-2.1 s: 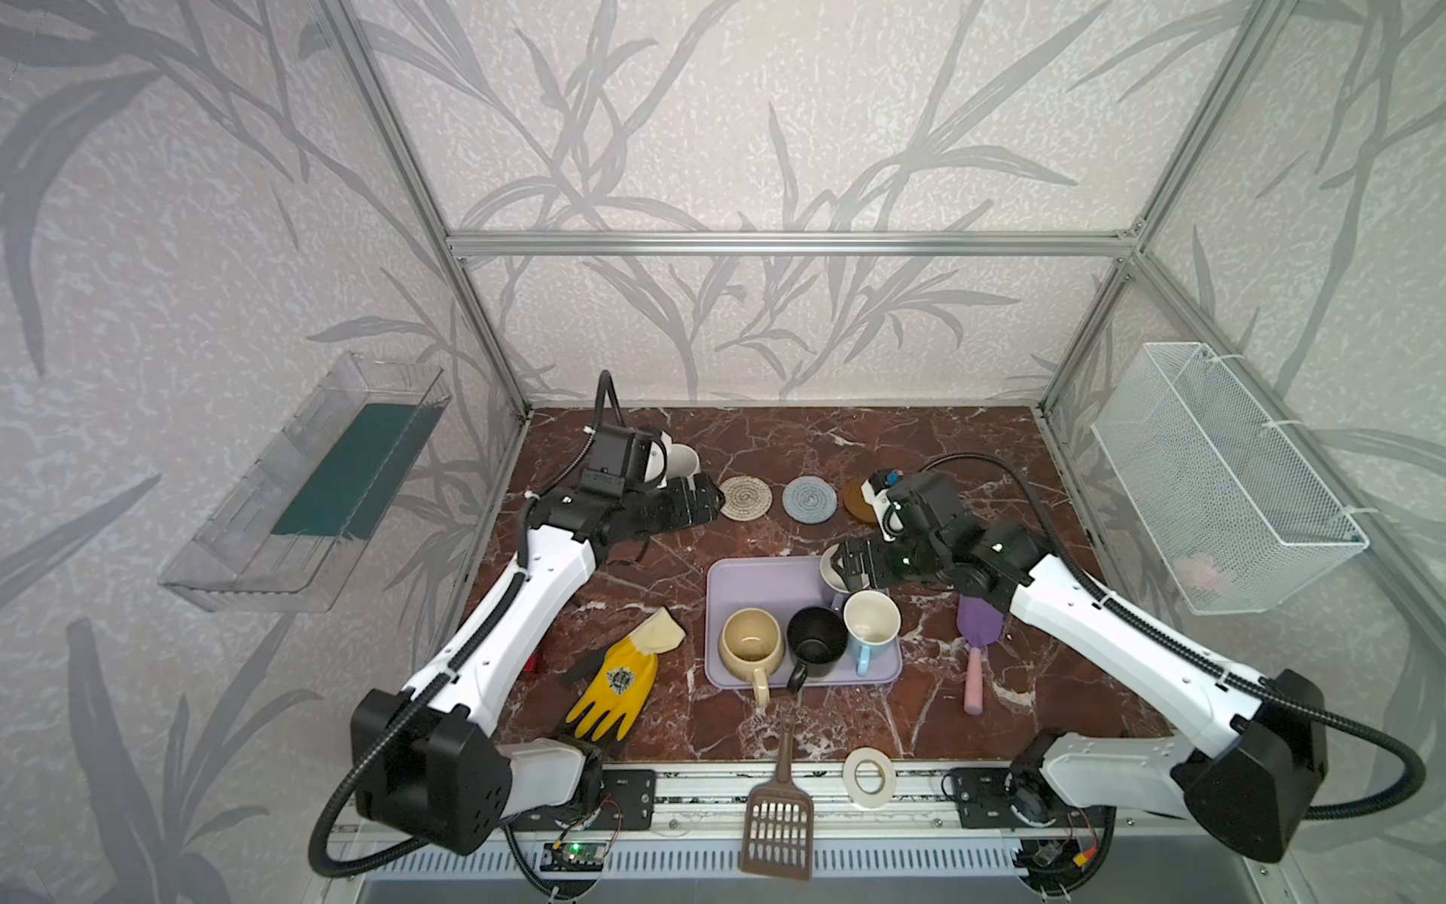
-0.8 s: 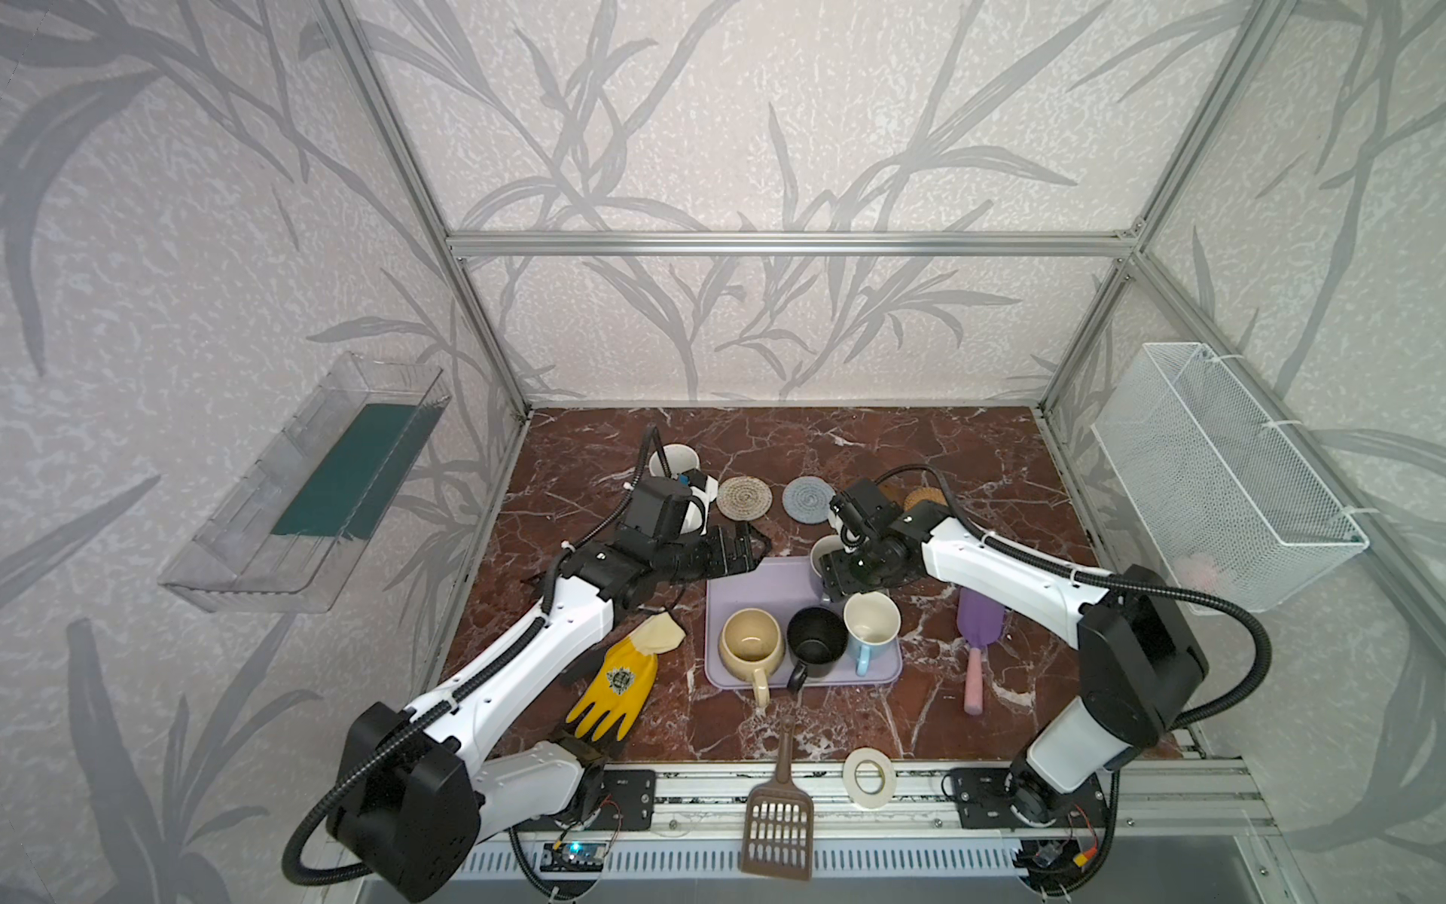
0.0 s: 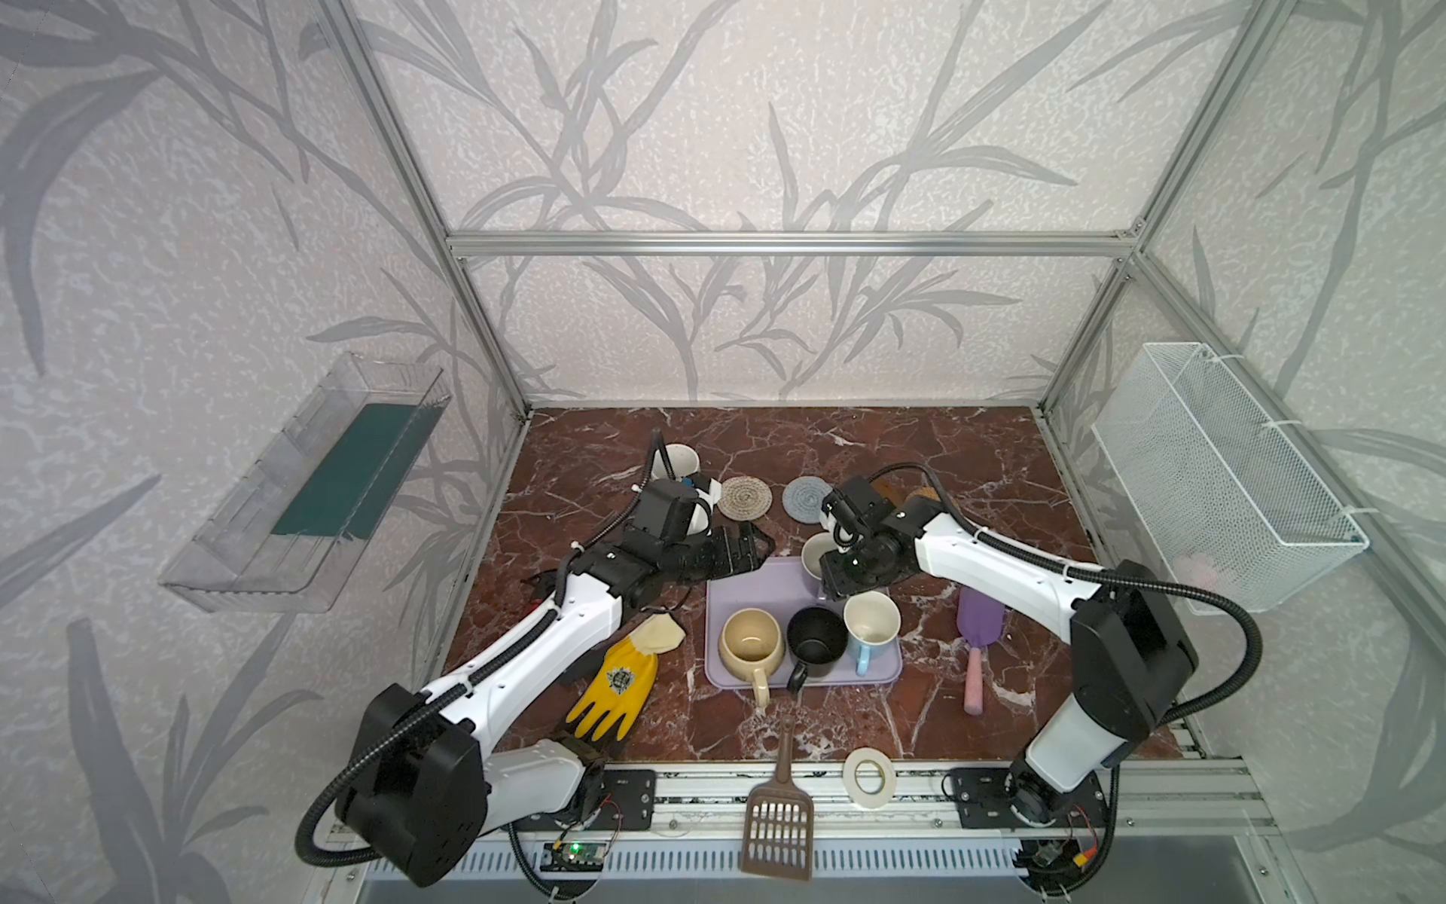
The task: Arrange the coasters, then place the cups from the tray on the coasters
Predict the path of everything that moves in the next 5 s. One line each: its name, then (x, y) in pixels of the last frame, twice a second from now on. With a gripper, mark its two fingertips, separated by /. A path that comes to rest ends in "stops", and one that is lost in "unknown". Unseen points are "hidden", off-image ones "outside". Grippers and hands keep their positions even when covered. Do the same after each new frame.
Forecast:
robot's left gripper: (731, 559)/(775, 546) (744, 558)/(789, 546) (751, 549)/(796, 536) (748, 557)/(795, 544) (748, 557)/(795, 545) (746, 560)/(794, 548) (746, 560)/(794, 549) (745, 560)/(793, 550) (751, 558)/(799, 548) (767, 541)/(813, 532) (780, 542)/(816, 534)

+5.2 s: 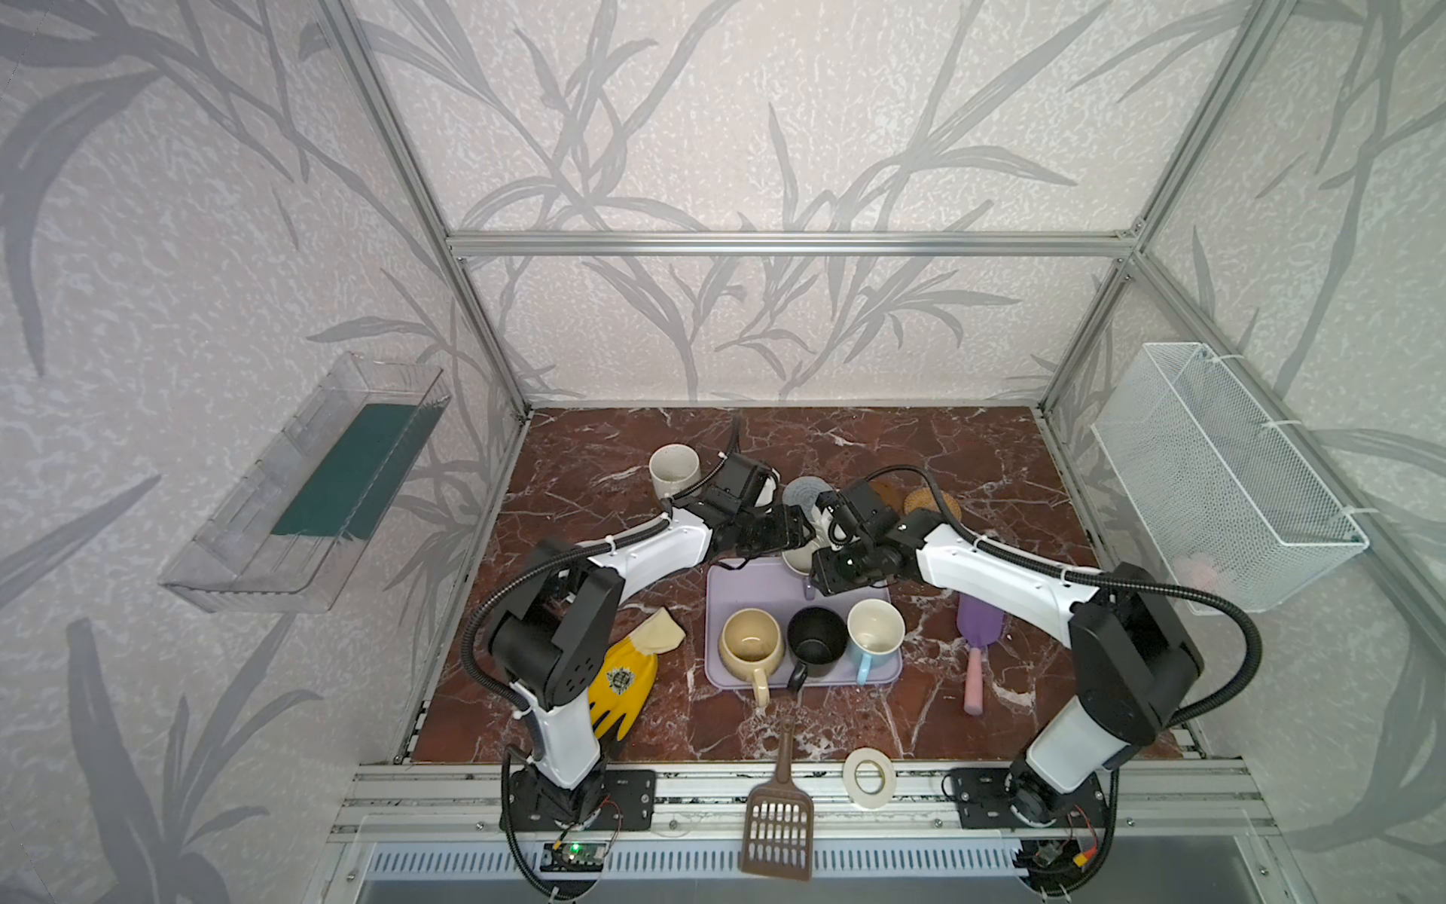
lavender mug: (804, 554) (804, 551) (804, 549) (804, 545) (807, 540) (807, 524) (775, 490) (748, 466) (742, 470) stops
robot's left gripper: (783, 543)/(816, 534) (783, 548)/(809, 539) (784, 553)/(807, 544) (785, 550)/(808, 541) (779, 540)/(813, 528) (745, 504)/(791, 488) (681, 515)/(729, 495) (680, 534)/(728, 514) (678, 548)/(725, 527) stops
robot's right gripper: (811, 579)/(833, 575) (804, 584)/(834, 578) (802, 585)/(828, 580) (812, 583)/(820, 581) (814, 582)/(822, 579) (811, 562)/(820, 560) (776, 525)/(785, 523) (748, 492)/(756, 491) (742, 497)/(750, 496) (739, 501)/(747, 500) (730, 507)/(750, 507)

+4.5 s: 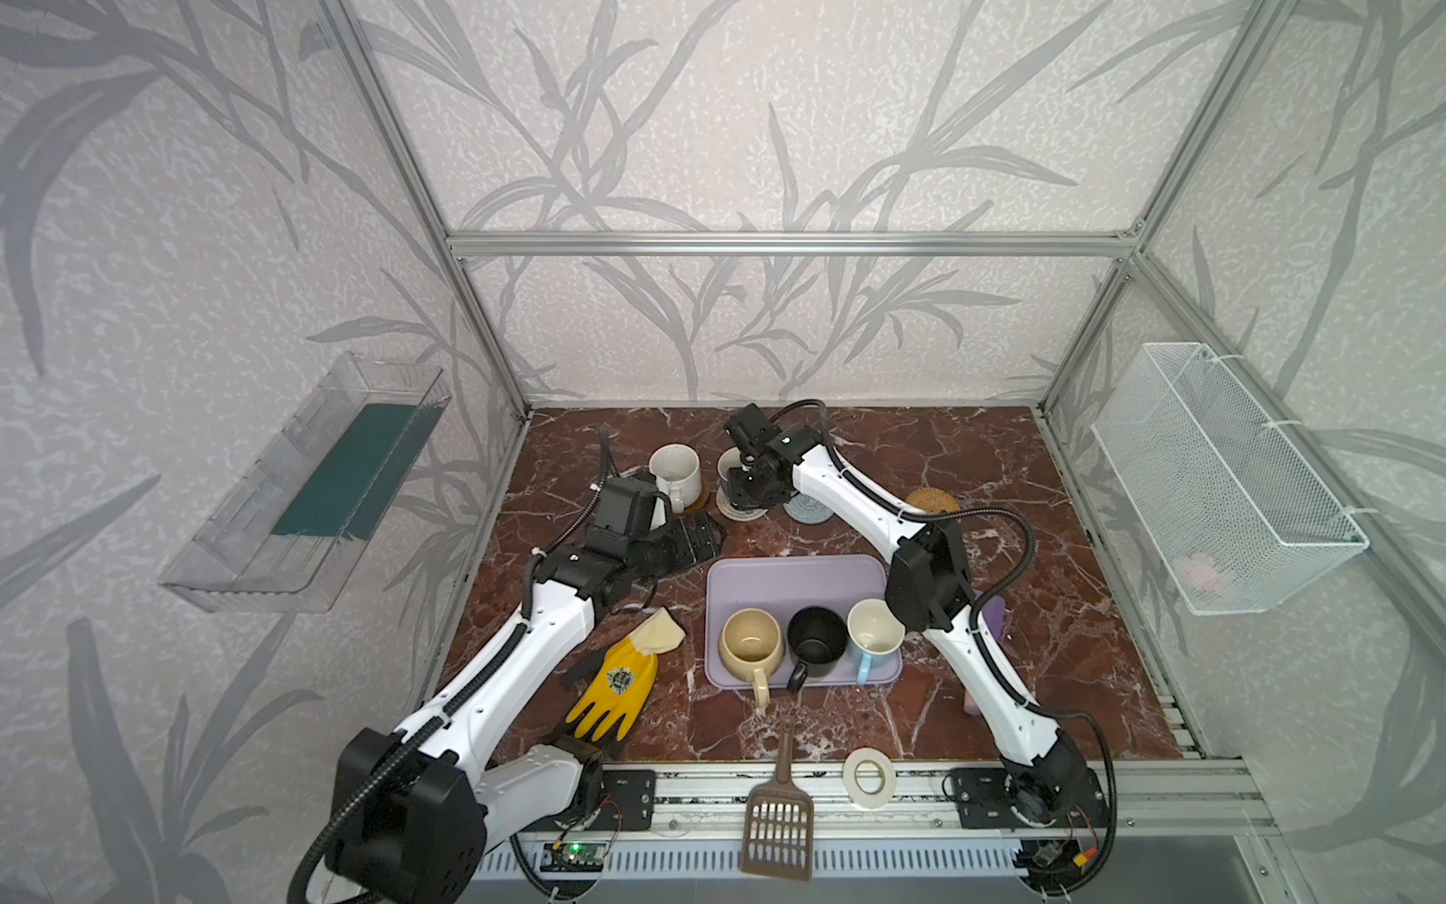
tan mug: (752, 646) (752, 646) (752, 646) (752, 646) (752, 646) (752, 646) (752, 646) (752, 646) (752, 643) (751, 638) (745, 612)
robot's left gripper: (677, 553)/(724, 532) (674, 553)/(721, 533) (657, 578)/(709, 560) (683, 619)/(741, 613) (712, 661)/(772, 664) (728, 681)/(773, 686) (735, 683)/(763, 686) (736, 678)/(757, 680) (732, 680)/(750, 683) (735, 679)/(745, 681) (733, 656)/(743, 657)
robot's right gripper: (739, 501)/(747, 500) (730, 507)/(750, 507) (724, 507)/(765, 503) (758, 511)/(813, 503) (813, 553)/(865, 533) (840, 596)/(890, 575) (839, 606)/(888, 588) (839, 605)/(887, 589) (837, 605)/(886, 590) stops

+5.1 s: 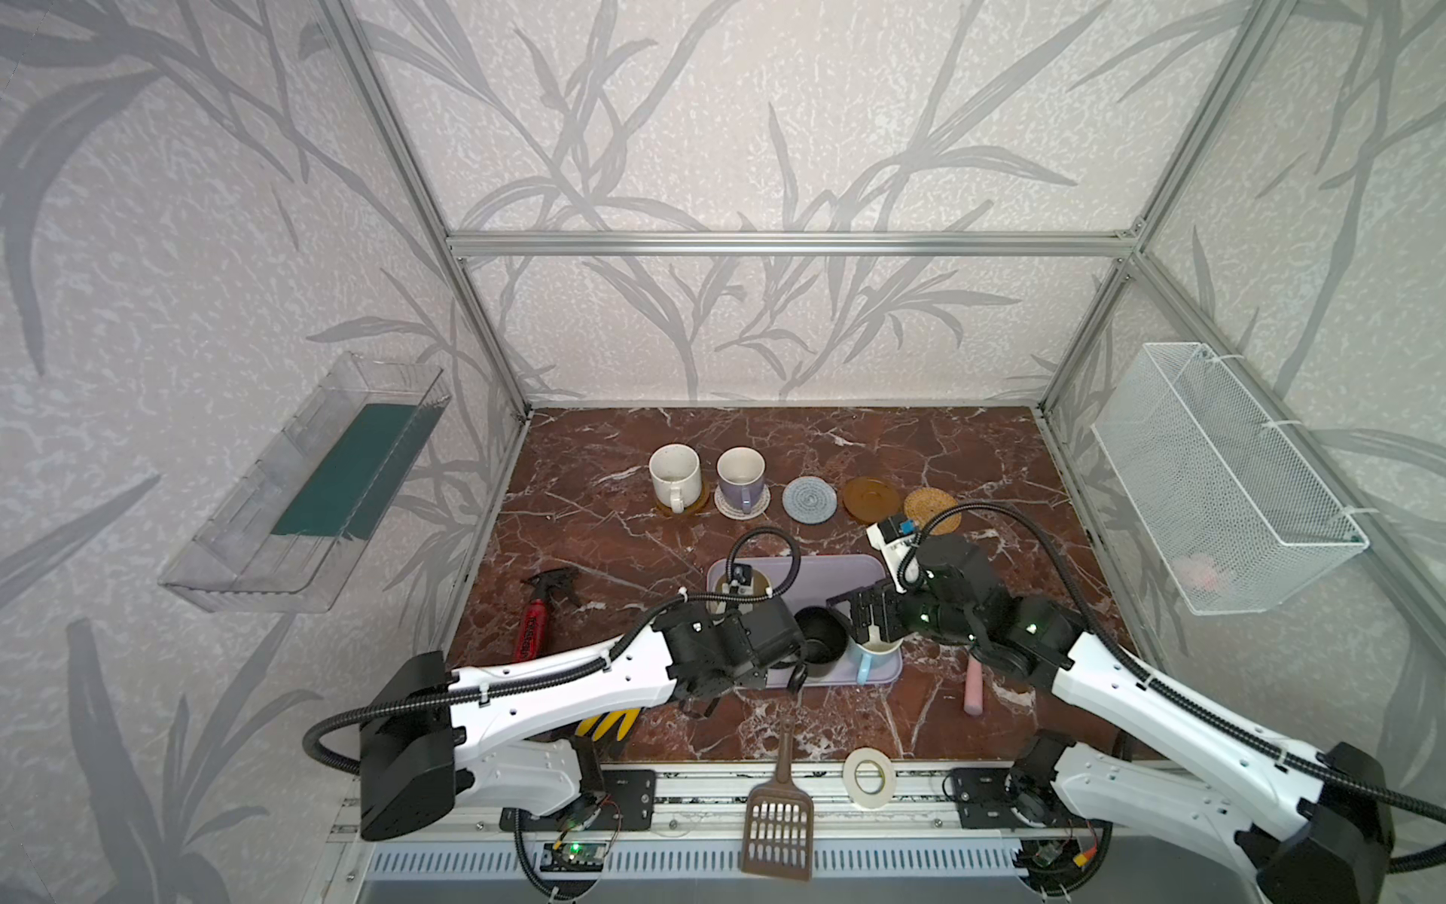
tan mug: (743, 606) (758, 547) hidden hidden hidden hidden hidden hidden hidden hidden hidden
robot's left gripper: (732, 647)/(743, 649) (743, 585)/(754, 586) (771, 551)/(781, 553) (789, 526)/(798, 527) (804, 511)/(813, 512) (811, 507)/(820, 508) (807, 503)/(815, 504) (810, 508)/(818, 508) stops
robot's right gripper: (827, 606)/(873, 590) (825, 596)/(870, 583) (853, 555)/(901, 555) (864, 542)/(910, 548) (870, 533)/(912, 544) (877, 531)/(919, 542) (869, 532)/(910, 543) stops

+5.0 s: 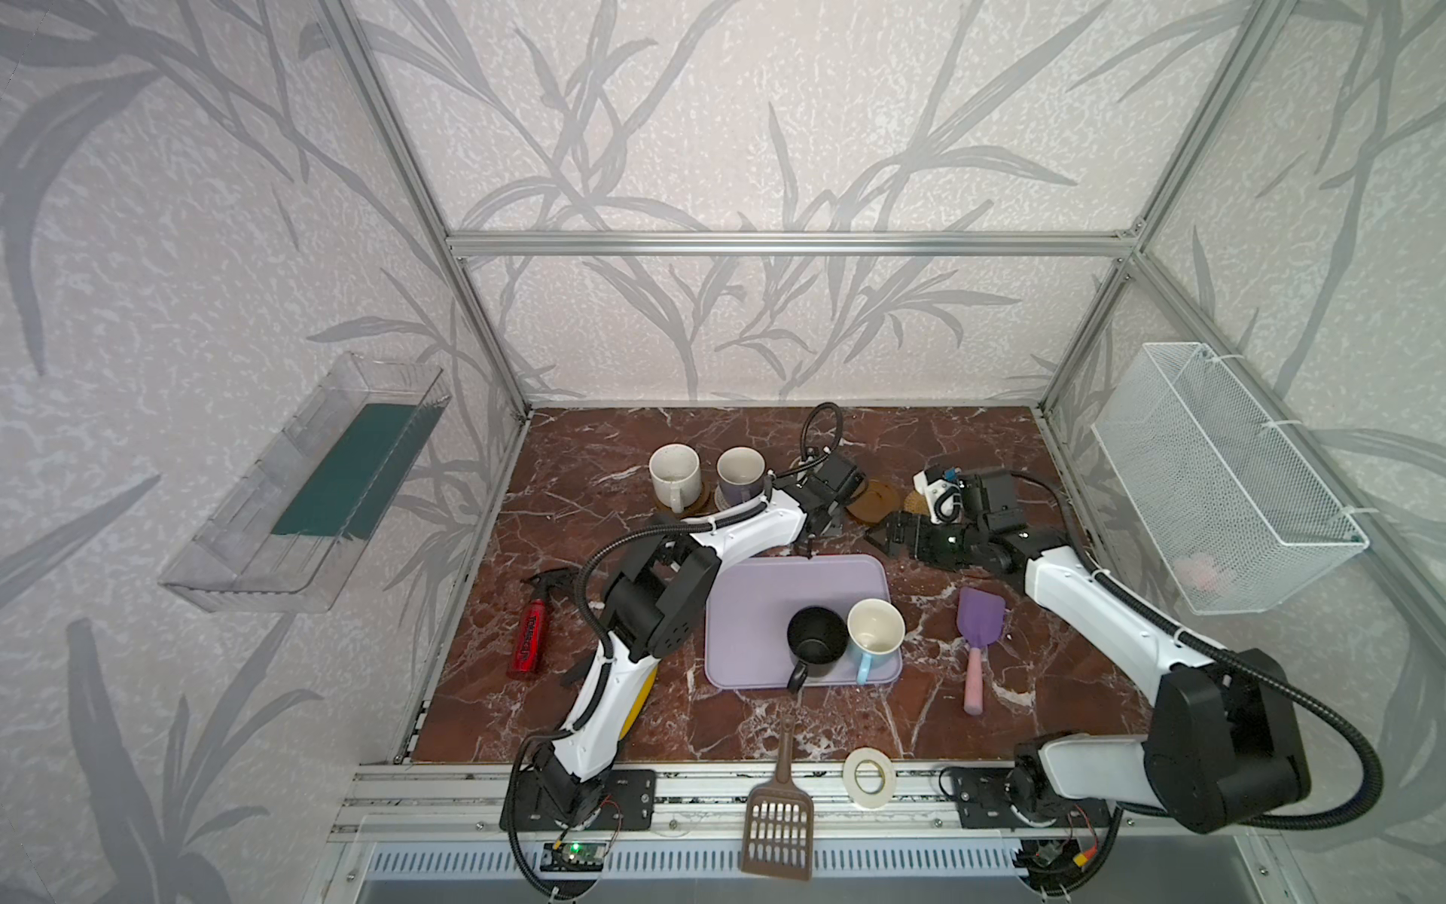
robot's left gripper: (801, 515)/(819, 515) (804, 505)/(827, 504) (807, 518)/(830, 515) (796, 507)/(829, 503) (751, 523)/(808, 518) (723, 575)/(779, 570) (711, 609)/(766, 599) (706, 628)/(760, 615) stops
robot's right gripper: (866, 536)/(905, 548) (865, 536)/(905, 549) (863, 535)/(903, 547) (858, 550)/(905, 553) (846, 605)/(900, 592) (808, 673)/(857, 650) (793, 693)/(839, 674) (782, 694)/(836, 673) (786, 686)/(835, 668) (792, 681)/(828, 668) (802, 676)/(822, 669)

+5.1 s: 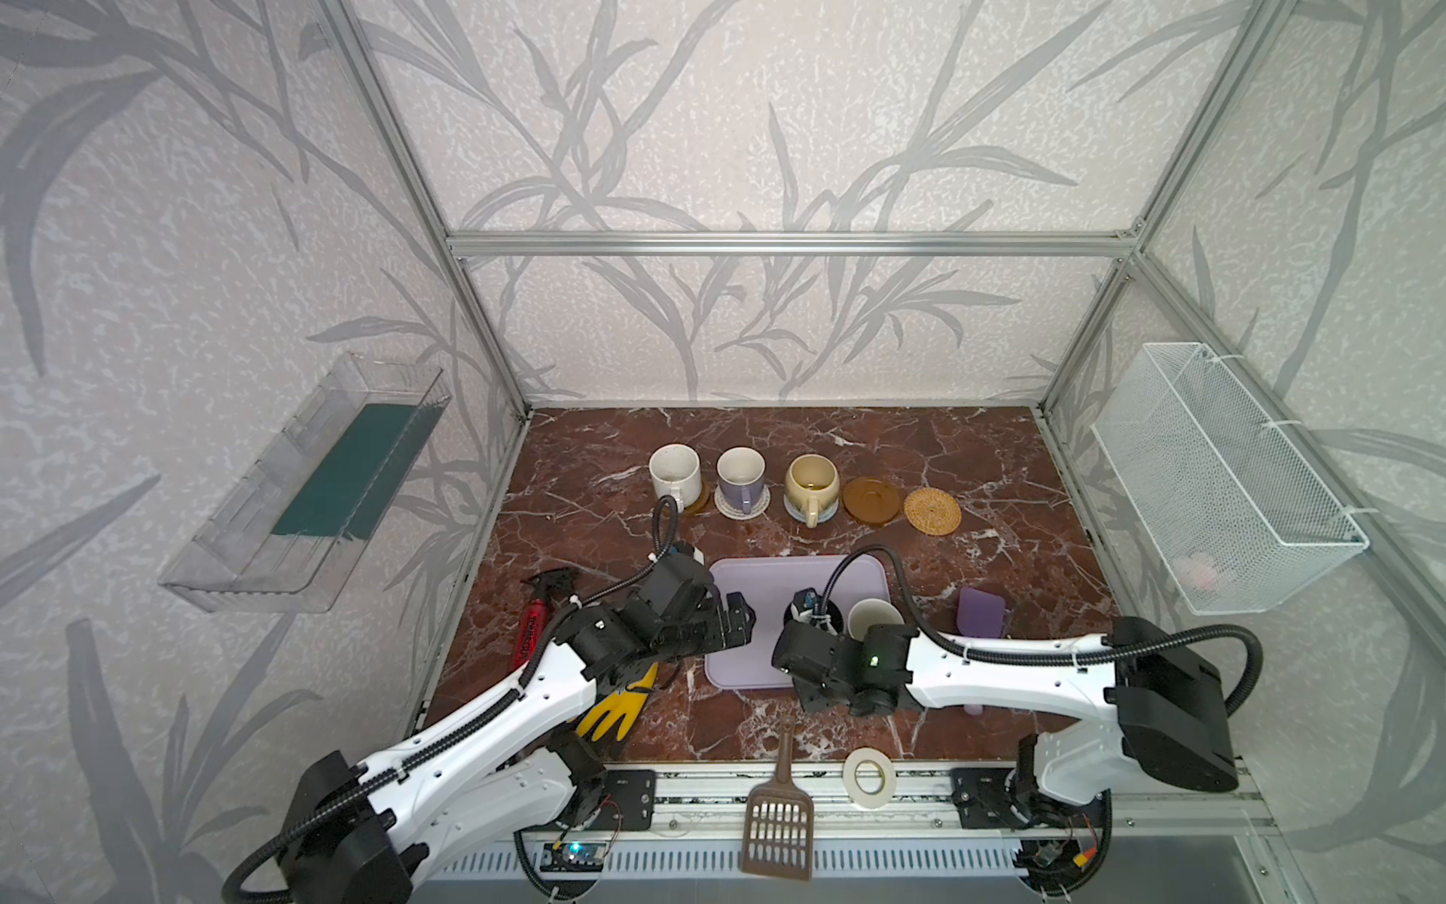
black mug: (811, 633) (802, 628) (796, 628) (783, 620) (786, 577) (852, 515) (900, 480) (895, 481) (890, 486) stops
robot's left gripper: (698, 630)/(753, 616) (698, 631)/(751, 617) (698, 622)/(748, 609) (683, 604)/(735, 593) (682, 586)/(731, 578) (698, 555)/(750, 551) (744, 542)/(794, 536) (763, 539)/(812, 532) (777, 541)/(826, 533) (786, 542)/(834, 533) (790, 543)/(838, 533)
robot's right gripper: (803, 676)/(822, 669) (808, 671)/(817, 667) (804, 671)/(813, 667) (796, 662)/(805, 656) (795, 617)/(804, 611) (862, 551)/(872, 547) (909, 508)/(918, 507) (896, 507)/(905, 507) (890, 509)/(899, 509) (883, 508)/(892, 507) (877, 508)/(885, 507)

